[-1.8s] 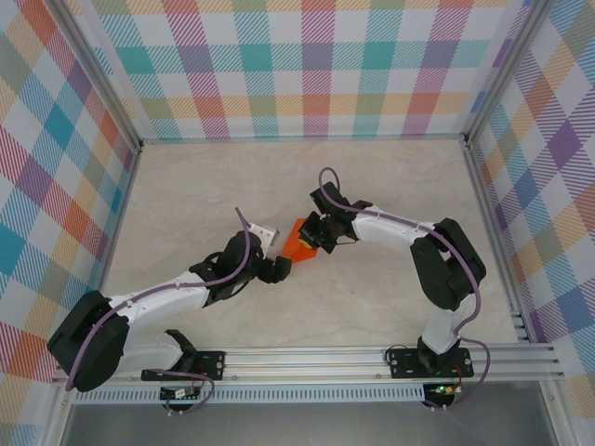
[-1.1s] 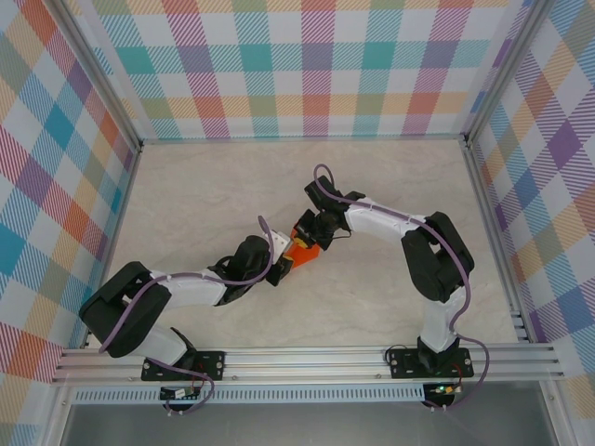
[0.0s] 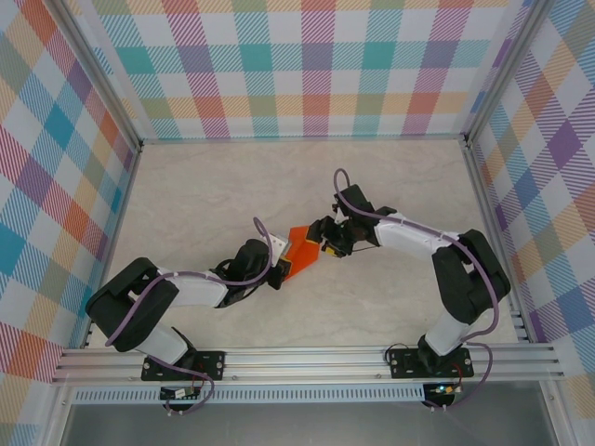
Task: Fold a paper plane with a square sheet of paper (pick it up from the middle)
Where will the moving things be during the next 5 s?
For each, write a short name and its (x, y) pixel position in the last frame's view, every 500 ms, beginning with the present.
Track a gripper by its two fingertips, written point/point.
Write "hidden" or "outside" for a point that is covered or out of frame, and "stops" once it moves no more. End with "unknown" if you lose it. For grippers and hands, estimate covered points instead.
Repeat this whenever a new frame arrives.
robot's left gripper: (288, 262)/(290, 263) (293, 268)/(294, 268) (292, 268)/(297, 269) (288, 267)/(296, 268) (283, 275)/(293, 276) (290, 277)/(293, 277) (291, 270)/(297, 271) (294, 270)/(296, 270) (299, 279)/(300, 279) (292, 279)/(293, 279) (296, 278)/(296, 278)
robot's right gripper: (308, 240)/(322, 248) (304, 250)/(313, 254) (303, 255)/(312, 259) (303, 255)/(311, 259) (302, 255)/(311, 259) (302, 256)/(310, 260) (302, 256)/(310, 260) (301, 255)/(309, 258) (304, 253)/(312, 256) (311, 253)/(318, 255) (326, 237)/(336, 239)

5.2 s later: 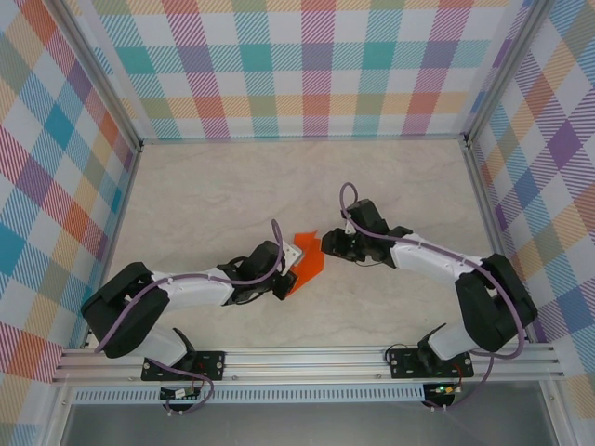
robot's left gripper: (295, 277)/(295, 277) (294, 275)/(294, 275) (294, 274)/(295, 274) (292, 271)/(298, 272) (287, 272)/(292, 273) (285, 269)/(289, 269) (283, 261)/(290, 260) (294, 261)/(299, 260) (289, 259)/(297, 258) (295, 261)/(299, 261) (302, 261)/(303, 261)
robot's right gripper: (323, 247)/(332, 249) (307, 256)/(315, 258) (299, 255)/(309, 258) (299, 255)/(310, 258) (300, 253)/(311, 258) (303, 253)/(313, 257) (305, 254)/(314, 257) (306, 253)/(315, 257) (306, 253)/(314, 257) (309, 253)/(317, 257) (311, 254)/(321, 259)

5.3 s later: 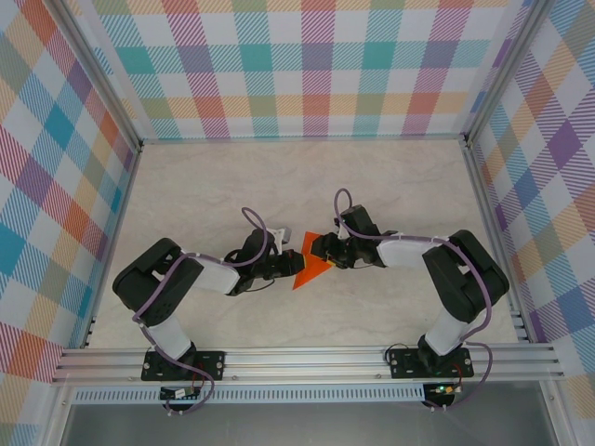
robot's left gripper: (304, 261)/(305, 261) (303, 262)/(308, 262) (304, 263)/(306, 262) (303, 261)/(305, 260) (294, 255)/(300, 253) (299, 258)/(303, 257) stops

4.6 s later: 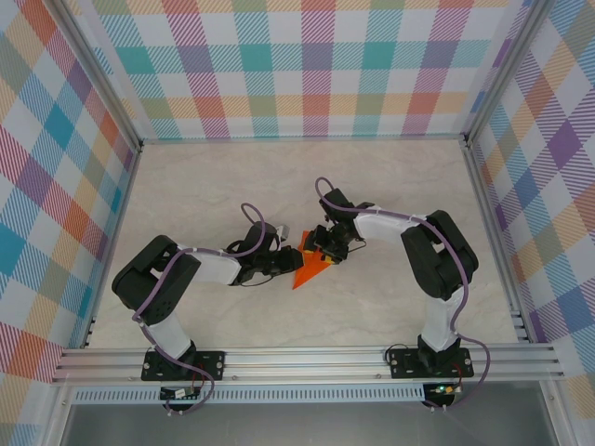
robot's right gripper: (309, 253)/(324, 260) (311, 254)/(325, 261) (312, 255)/(325, 261) (313, 255)/(325, 262) (314, 256)/(325, 262) (314, 256)/(325, 262) (314, 256)/(325, 262) (314, 256)/(325, 262) (316, 251)/(328, 256) (314, 247)/(316, 247) (309, 260)/(309, 260)

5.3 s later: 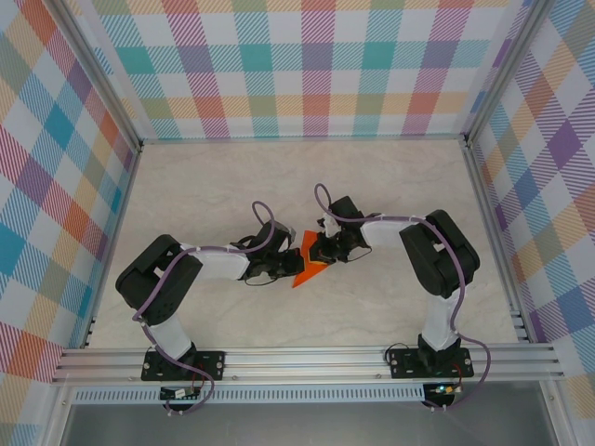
robot's right gripper: (310, 261)/(310, 261) (316, 251)/(316, 251) (312, 242)/(313, 242) (317, 244)/(317, 244) (334, 219)/(334, 219) (313, 245)/(313, 246) (310, 259)/(310, 259) stops

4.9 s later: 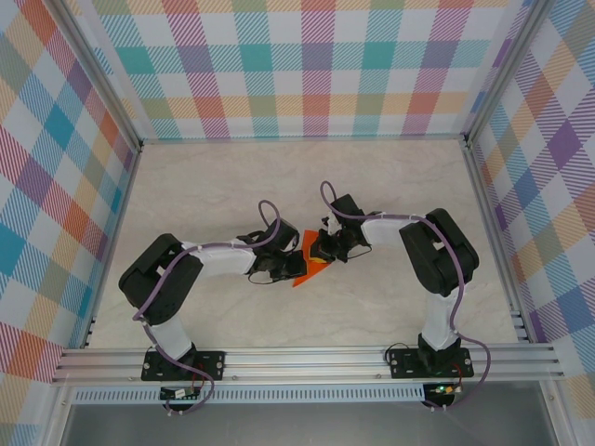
robot's left gripper: (303, 273)/(304, 273) (303, 273)/(305, 273) (299, 280)/(301, 280) (297, 282)/(299, 282) (297, 281)/(299, 281) (293, 289)/(295, 288) (300, 272)/(302, 271) (308, 269)/(310, 269) (308, 271)/(309, 271) (304, 277)/(305, 277) (299, 283)/(300, 282)

